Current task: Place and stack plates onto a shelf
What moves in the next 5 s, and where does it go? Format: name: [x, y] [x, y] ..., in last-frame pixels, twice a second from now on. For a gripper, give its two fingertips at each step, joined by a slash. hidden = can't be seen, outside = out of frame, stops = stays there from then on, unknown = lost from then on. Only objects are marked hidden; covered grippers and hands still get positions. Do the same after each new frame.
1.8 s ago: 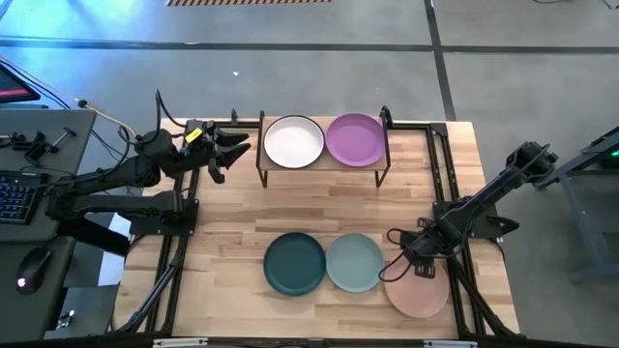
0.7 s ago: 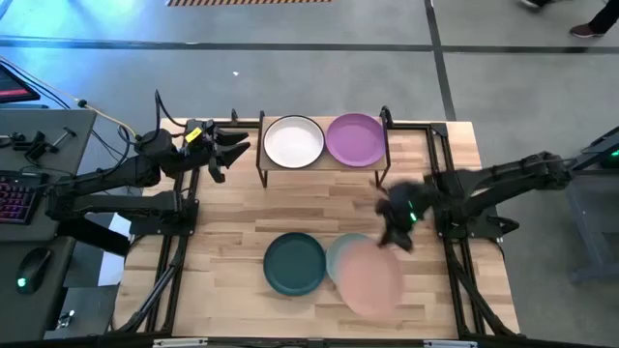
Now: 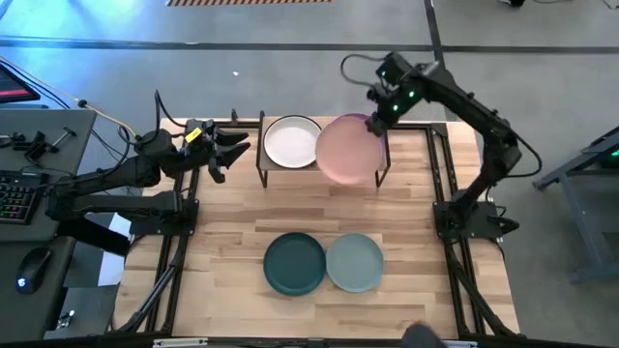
pink plate: [348, 151] [365, 129] [352, 137] [351, 140] stops
robot's left gripper: [249, 135]/[251, 143] [249, 135]/[251, 143] [251, 136]/[253, 144] [250, 134]/[252, 141] [246, 128]/[249, 135] [243, 135]/[247, 138] [250, 144]/[250, 144] [256, 143]/[256, 143] [259, 142]/[259, 142] [262, 142]/[262, 142] [247, 121]/[247, 121]
robot's right gripper: [369, 132]/[369, 132] [388, 114]/[388, 114] [373, 121]/[373, 121] [371, 126]/[373, 125] [377, 123]/[384, 119] [392, 149]/[396, 145] [405, 153]/[405, 153] [402, 150]/[402, 150] stops

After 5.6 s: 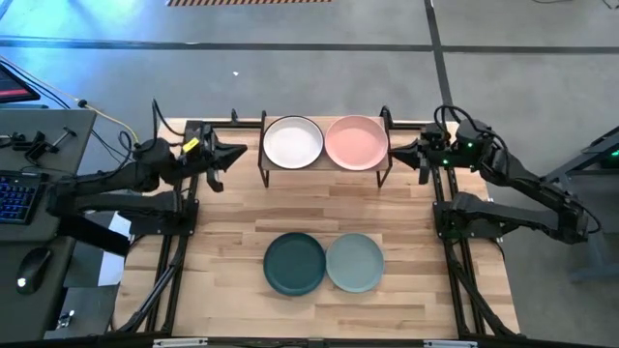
dark teal plate: [294, 264] [294, 264] [294, 264] [294, 265] [294, 268] [294, 272] [303, 225] [338, 136] [346, 140] [355, 143] [355, 144]
robot's left gripper: [248, 147]/[248, 147] [252, 152]/[252, 153] [258, 213]/[260, 219] [258, 239]/[265, 244] [265, 246]/[272, 251] [274, 251]/[274, 252] [280, 211]/[280, 211] [310, 123]/[310, 123] [328, 122]/[328, 122] [331, 119]/[333, 121] [318, 96]/[324, 101]

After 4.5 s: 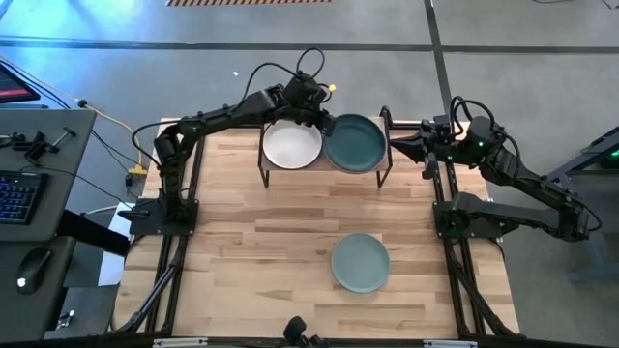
light blue-green plate: [360, 263] [360, 263] [360, 263] [360, 263] [360, 263] [360, 263] [360, 263] [360, 263] [360, 263] [362, 262] [347, 235]
robot's left gripper: [331, 119]/[333, 121] [318, 96]/[324, 101] [277, 120]/[280, 128] [256, 148]/[257, 157] stops
robot's right gripper: [391, 143]/[391, 143] [389, 143]/[389, 143] [370, 149]/[370, 149] [366, 147]/[365, 144] [366, 148]/[365, 144] [364, 177]/[362, 174] [385, 226]/[386, 224] [389, 246]/[395, 243] [383, 251]/[390, 248] [386, 250]/[388, 249] [383, 249]/[383, 249]

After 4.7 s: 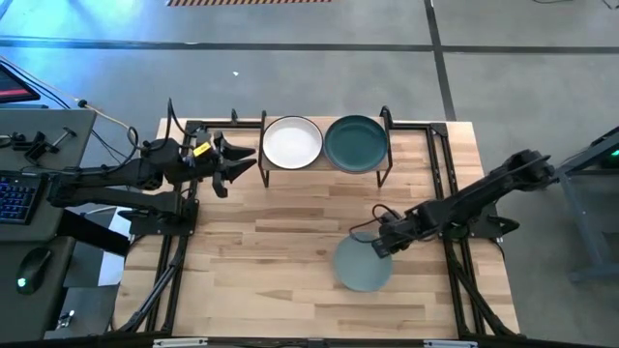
light blue-green plate: [363, 262] [336, 217] [309, 172] [289, 136] [290, 139] stops
robot's left gripper: [256, 152]/[257, 160] [255, 151]/[256, 159] [249, 141]/[249, 149] [243, 134]/[242, 143] [243, 134]/[242, 143] [243, 134]/[242, 143] [243, 134]/[243, 143] [244, 134]/[243, 143] [243, 133]/[243, 142] [246, 137]/[246, 147] [255, 156]/[255, 163]
robot's right gripper: [386, 250]/[386, 250] [373, 238]/[373, 238] [331, 160]/[331, 160] [311, 121]/[311, 121] [317, 121]/[317, 121] [312, 121]/[317, 118] [324, 124]/[330, 116] [336, 133]/[340, 122] [350, 144]/[352, 131] [367, 167]/[368, 155] [370, 166]/[368, 153]

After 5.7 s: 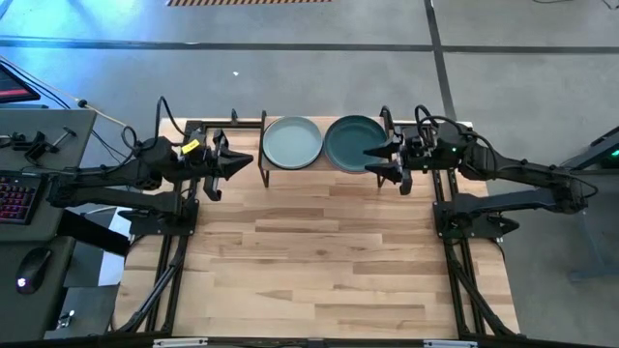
robot's left gripper: [254, 158]/[254, 158] [253, 157]/[253, 157] [256, 161]/[256, 161] [253, 177]/[253, 178] [239, 183]/[239, 183] [244, 191]/[244, 191] stops
robot's right gripper: [366, 167]/[364, 154] [374, 166]/[373, 165] [376, 171]/[376, 171] [377, 172]/[377, 172] [376, 172]/[376, 172] [379, 172]/[379, 172] [398, 178]/[398, 178] [396, 184]/[396, 184] [393, 189]/[393, 189] [392, 205]/[392, 205] [390, 207]/[390, 207]

